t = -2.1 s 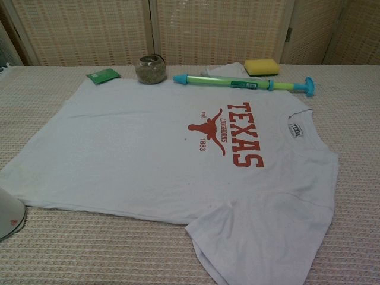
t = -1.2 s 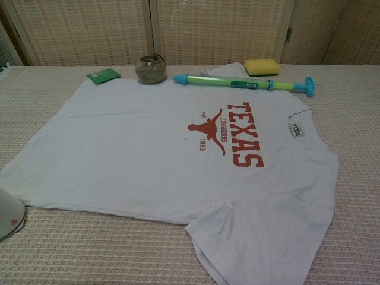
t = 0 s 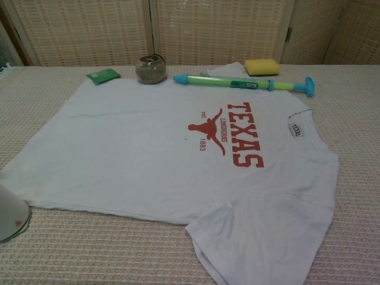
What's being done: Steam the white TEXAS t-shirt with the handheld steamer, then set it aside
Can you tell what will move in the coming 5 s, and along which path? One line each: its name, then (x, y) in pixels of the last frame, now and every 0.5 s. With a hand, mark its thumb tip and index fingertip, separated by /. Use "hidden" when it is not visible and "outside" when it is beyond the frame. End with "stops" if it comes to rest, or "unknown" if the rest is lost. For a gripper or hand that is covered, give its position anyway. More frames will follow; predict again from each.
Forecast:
white handheld steamer: (2, 212) (4, 199) (9, 147) (59, 108) (107, 111) (121, 115) (117, 113) (114, 116) (91, 113) (83, 95) (128, 118)
left robot hand: outside outside outside (36, 115)/(39, 82) (92, 113)/(96, 86) (108, 117)/(111, 92) (104, 115)/(106, 90) (100, 119)/(101, 95) (77, 118)/(76, 95) (69, 102)/(66, 80) (115, 121)/(117, 98)
right robot hand: outside outside outside (372, 174)/(322, 167) (337, 199)/(298, 192) (325, 194)/(291, 188) (314, 198)/(275, 164) (288, 219)/(259, 173) (292, 225)/(262, 183) (300, 226)/(268, 184) (303, 219)/(272, 181)

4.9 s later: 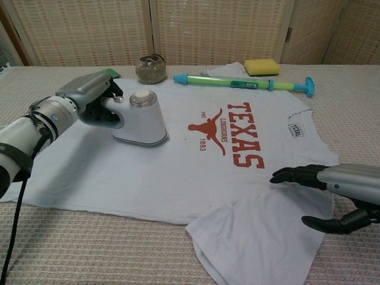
white handheld steamer: (131, 117) (113, 127) (90, 147) (100, 108) (97, 116) (45, 117) (38, 121) (60, 131) (31, 136) (9, 125) (1, 132)
left robot hand: (118, 120)/(119, 96) (99, 131)/(103, 109) (74, 150)/(81, 126) (83, 115)/(86, 90) (83, 121)/(84, 99) (50, 125)/(50, 103) outside (41, 134)/(48, 109) (12, 140)/(18, 115) outside outside
right robot hand: (303, 220)/(272, 181) (301, 215)/(269, 183) (305, 212)/(271, 182) (305, 211)/(272, 181) (307, 210)/(273, 180) (305, 212)/(271, 182) (309, 210)/(274, 180) (313, 209)/(277, 179) (310, 208)/(275, 178) (311, 204)/(275, 175) (313, 201)/(277, 170)

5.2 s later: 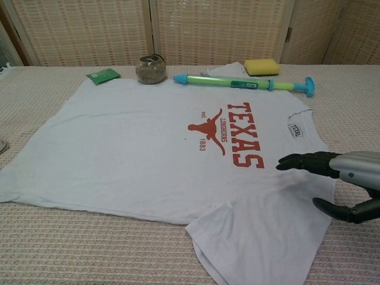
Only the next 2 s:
right robot hand: (314, 201)/(278, 167) (318, 194)/(281, 161) (331, 182)/(293, 146) outside outside

